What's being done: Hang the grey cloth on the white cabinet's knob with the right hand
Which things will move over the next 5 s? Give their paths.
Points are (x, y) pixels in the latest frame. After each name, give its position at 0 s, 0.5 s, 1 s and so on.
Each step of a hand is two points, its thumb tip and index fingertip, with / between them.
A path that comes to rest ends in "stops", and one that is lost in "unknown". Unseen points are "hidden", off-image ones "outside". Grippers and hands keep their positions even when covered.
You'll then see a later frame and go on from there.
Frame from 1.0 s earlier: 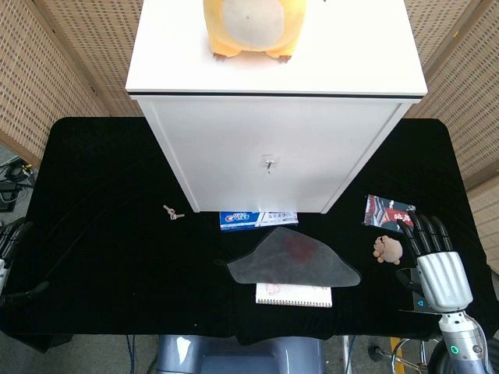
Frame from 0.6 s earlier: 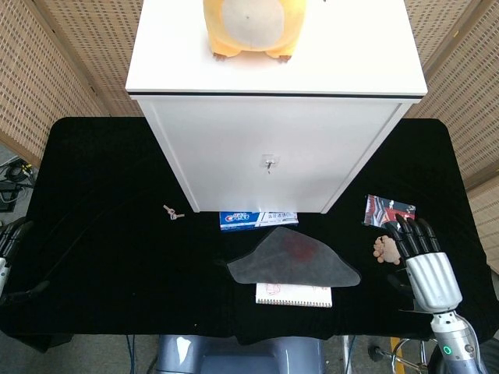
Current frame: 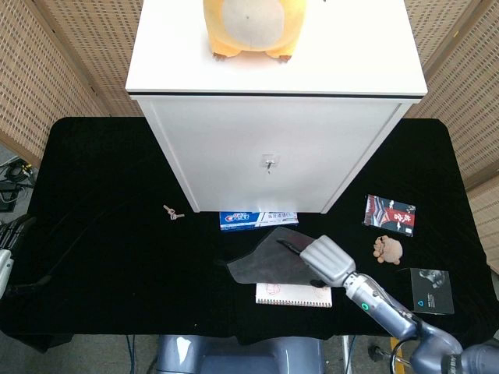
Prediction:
grey cloth: (292, 262) (292, 262) (292, 262) (294, 260) (296, 259) (290, 263) (280, 261) (285, 243) (300, 227) (306, 233) (307, 235)
right robot hand: (311, 282)/(278, 240) (281, 284)/(249, 245) (278, 289)/(249, 255) (275, 280)/(253, 253) (269, 274)/(255, 251) (267, 268)/(259, 244) (279, 259)/(271, 228) (299, 245)/(292, 208) (318, 231)/(315, 192) (326, 238)/(320, 199) (327, 238)/(321, 200)

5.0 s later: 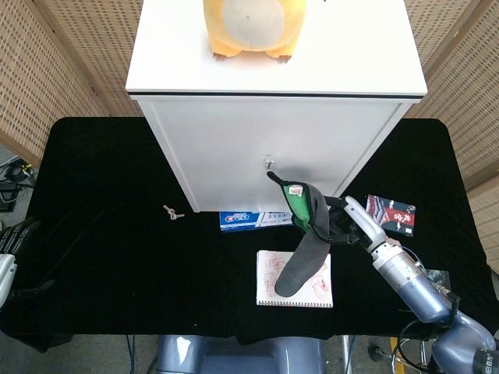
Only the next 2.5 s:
grey cloth: (307, 235) (305, 234) (307, 232) (310, 232) (284, 228) (264, 220)
right robot hand: (327, 238)/(321, 200) (325, 237)/(319, 200) (326, 236)/(321, 198) (330, 235)/(325, 198) (312, 245)/(315, 179) (330, 253)/(331, 185)

